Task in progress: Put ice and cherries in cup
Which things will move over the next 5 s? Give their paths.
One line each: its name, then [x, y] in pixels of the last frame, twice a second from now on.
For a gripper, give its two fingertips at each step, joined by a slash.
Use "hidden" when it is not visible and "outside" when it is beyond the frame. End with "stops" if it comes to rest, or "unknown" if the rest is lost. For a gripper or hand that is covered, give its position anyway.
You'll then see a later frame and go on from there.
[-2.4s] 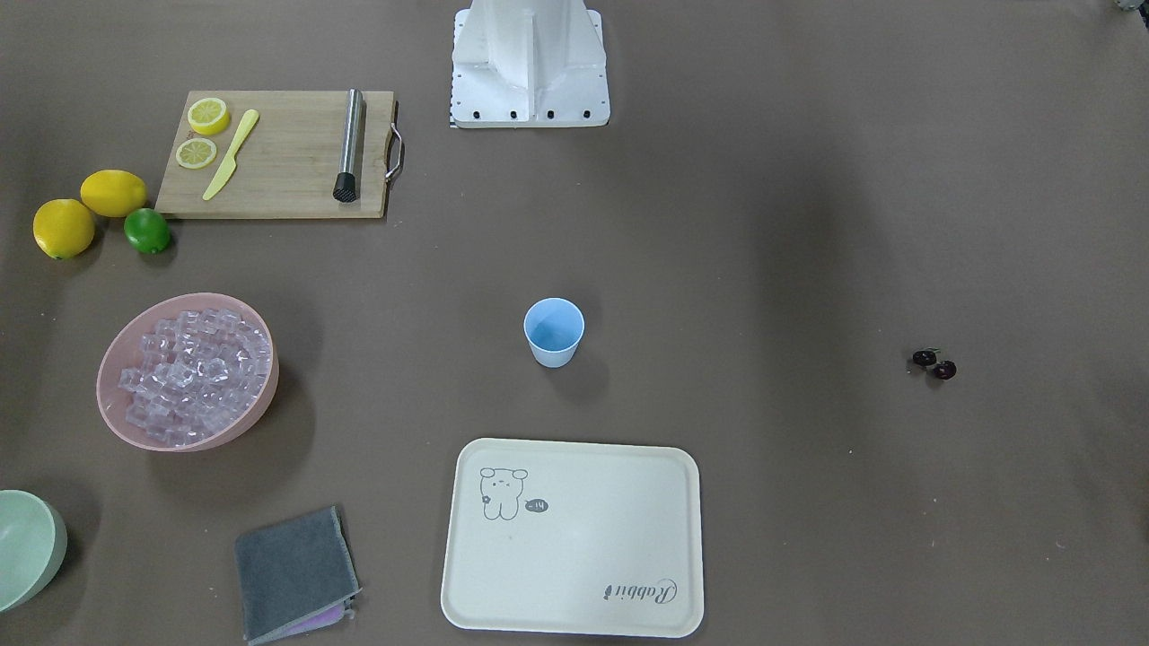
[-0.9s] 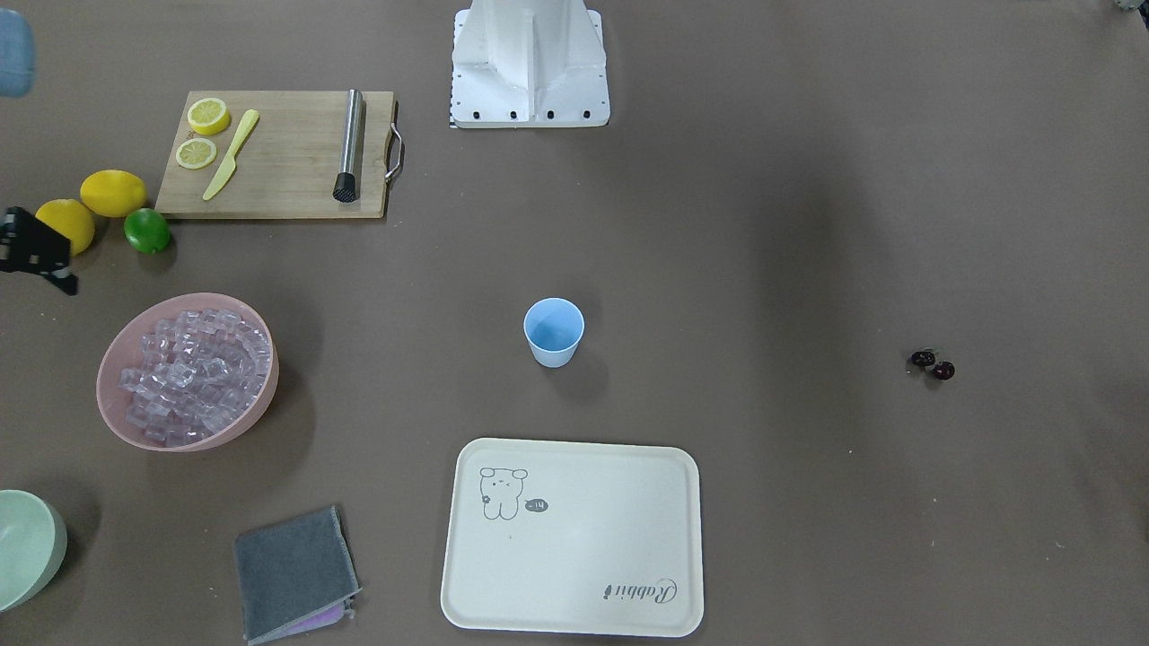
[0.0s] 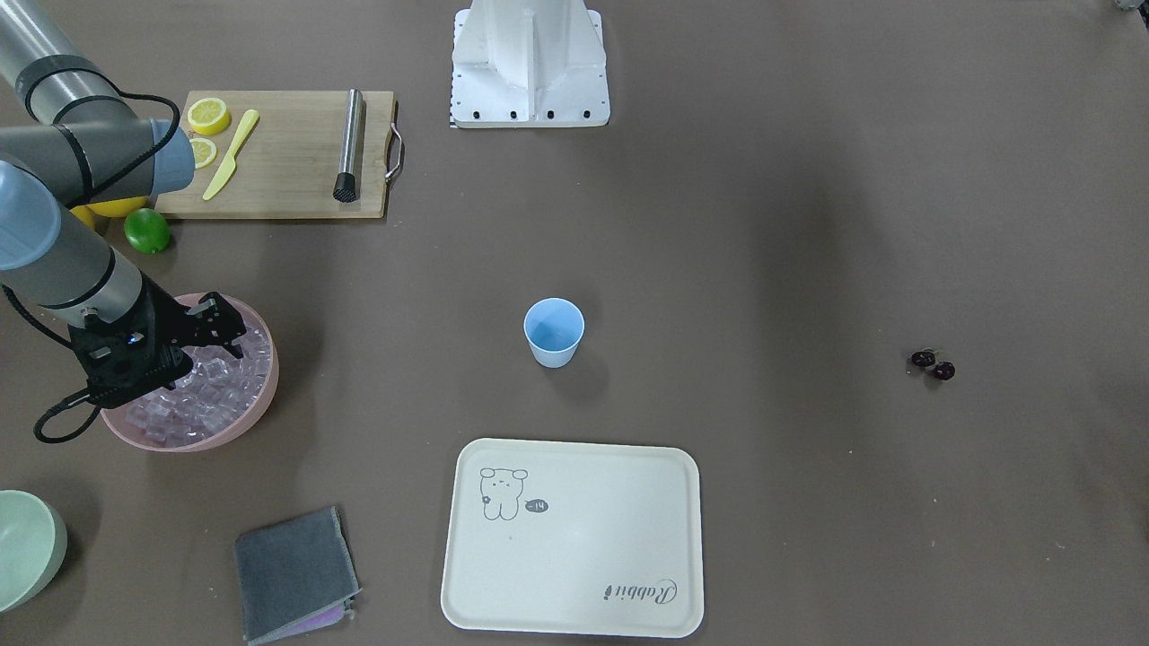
clear ice cube: [221, 370] [221, 370] [221, 370] [229, 369] [243, 368] hidden hidden hidden [555, 341] stops
robot's right gripper: [238, 353]/[174, 383] [235, 361]/[189, 382] [239, 360]/[197, 379] [222, 370]/[205, 377] [222, 373]/[203, 380] [370, 335]/[351, 338] [518, 299]/[500, 299] [555, 309]/[537, 309] [561, 305]/[531, 306] [478, 311]/[407, 318] [281, 341]/[209, 358]

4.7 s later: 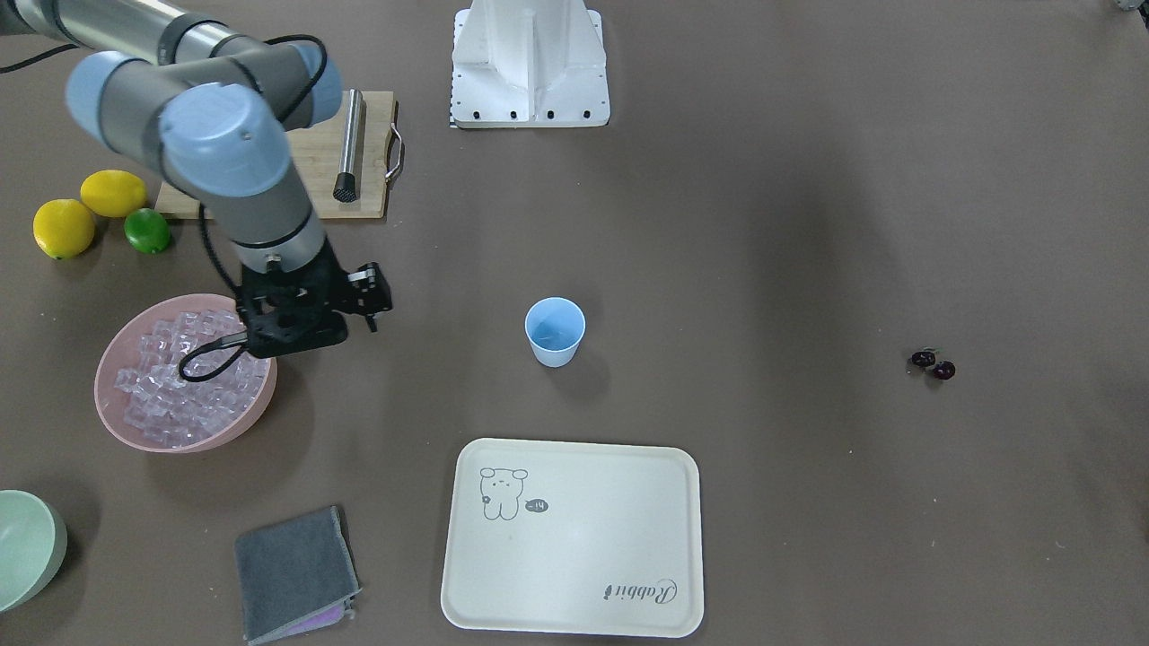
clear ice cube: [183, 361] hidden hidden hidden hidden hidden hidden [478, 311] [530, 323] [553, 332] [555, 336]
robot's right gripper: [376, 327]/[304, 341] [229, 346]/[158, 363] [211, 355]/[145, 370] [210, 362]/[151, 376] [203, 367]/[165, 376] [194, 369]/[171, 375] [317, 330]/[295, 333] [513, 303]/[492, 303] [561, 305]/[542, 304] [565, 303]/[504, 302] [425, 314]/[355, 319]

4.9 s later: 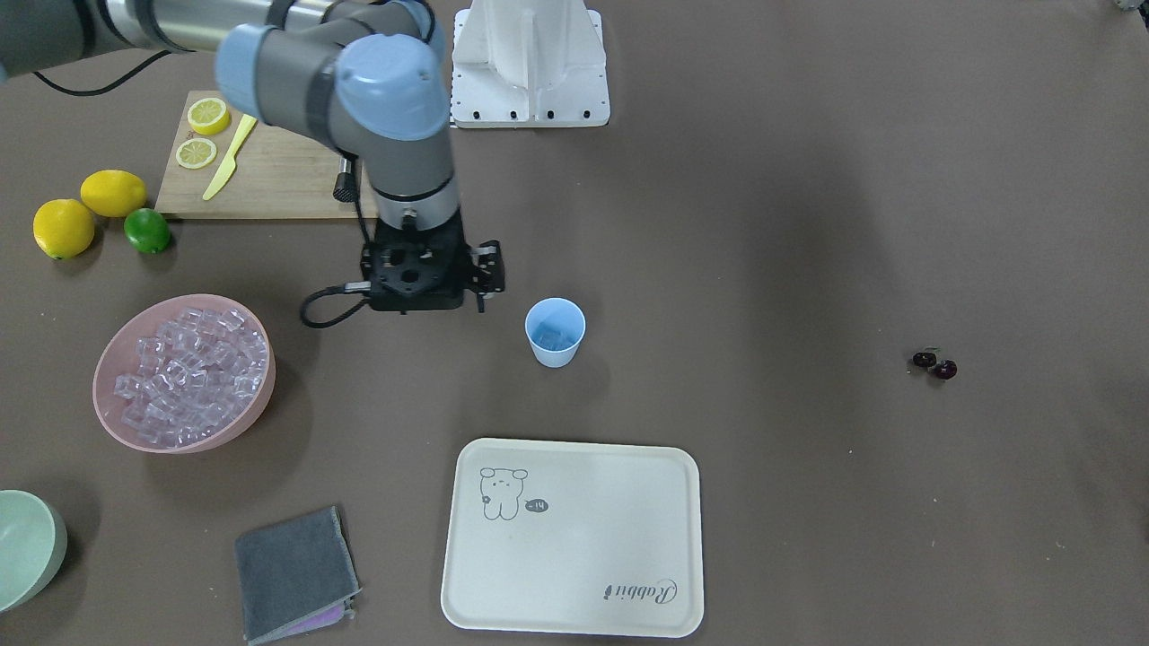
clear ice cube: [199, 406] [199, 406] hidden hidden hidden hidden hidden hidden hidden hidden [233, 402]
robot's right gripper: [473, 310]/[403, 312] [311, 331]/[240, 338] [232, 353]/[158, 365] [216, 384]/[141, 417] [232, 393]/[159, 437] [237, 391]/[181, 427] [225, 402]/[201, 418] [223, 404]/[200, 419] [226, 403]/[195, 424] [224, 407]/[204, 420] [204, 406]/[184, 417]

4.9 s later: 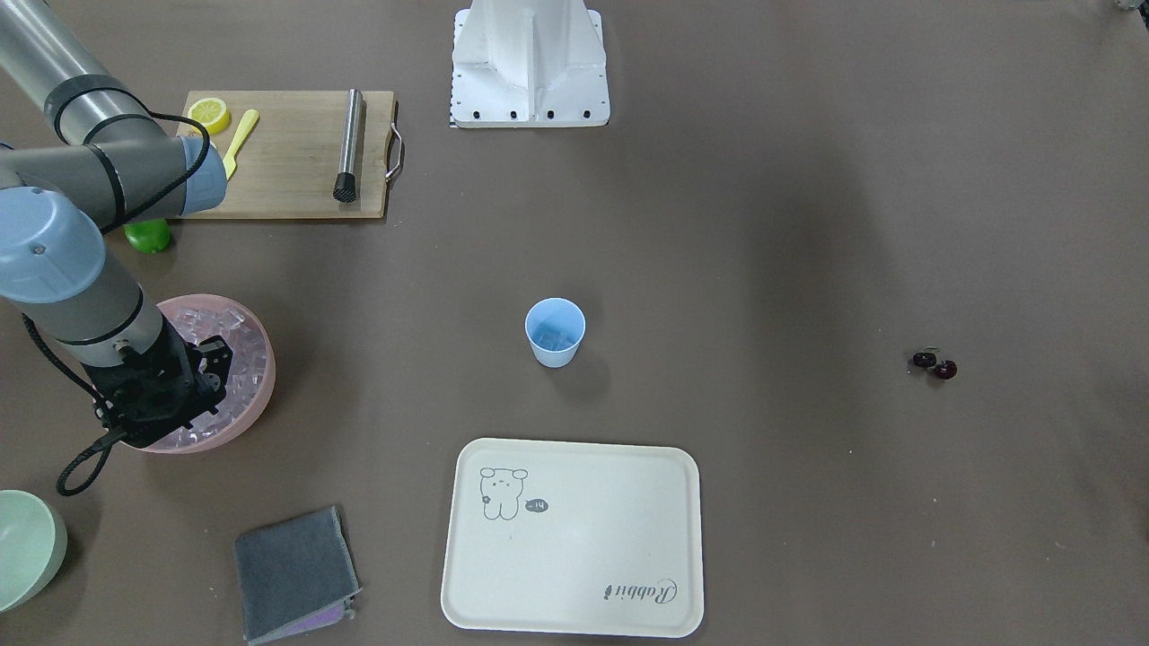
clear ice cube: [203, 418] [327, 354] [427, 310] [488, 301] [549, 291] [556, 313] [558, 330] stops
robot's left gripper: outside outside outside outside outside outside outside/[1113, 285] [1113, 318]/[1041, 303] [1099, 331]/[1028, 316] [1101, 356]/[1030, 344] [1046, 374]/[977, 360]
robot's right gripper: [210, 409]/[191, 421] [274, 355]/[253, 364] [472, 287]/[453, 291] [560, 281]/[541, 284] [564, 287]/[542, 290] [577, 281]/[513, 290] [422, 307]/[344, 319] [71, 338]/outside outside outside outside

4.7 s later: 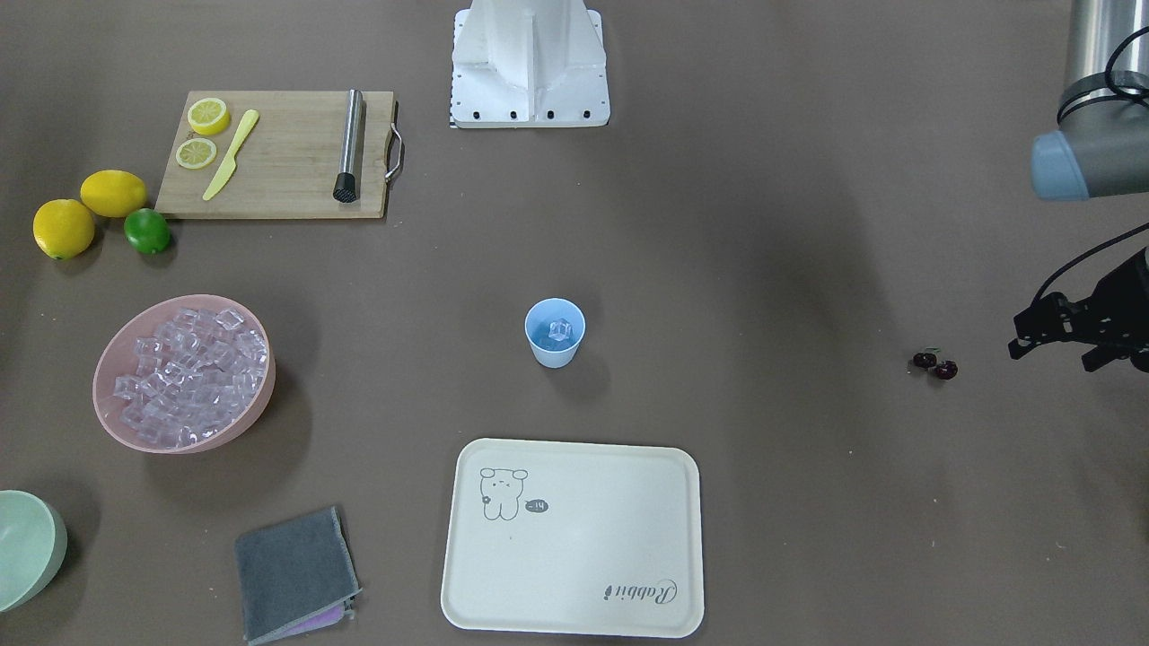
robot's left gripper: [1085, 364]/[1015, 353] [1017, 377]/[950, 362] [986, 385]/[924, 371] [969, 381]/[917, 370] [951, 376]/[903, 364] [946, 371]/[911, 363] [936, 368]/[919, 363] [938, 380]/[921, 377] [885, 412]/[865, 412] [692, 366]/[672, 369] [583, 324]/[564, 328]

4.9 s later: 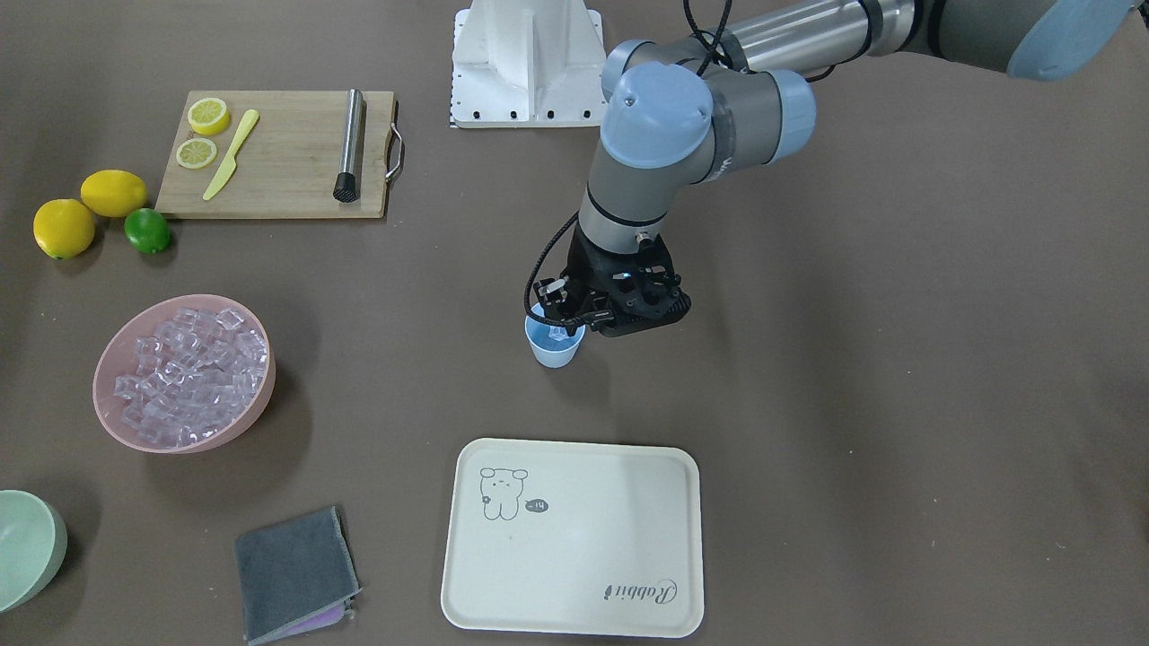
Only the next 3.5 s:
robot's left gripper: [594, 329]/[575, 333] [582, 318]/[552, 325] [660, 302]/[596, 315] [930, 342]/[862, 353] outside outside outside outside

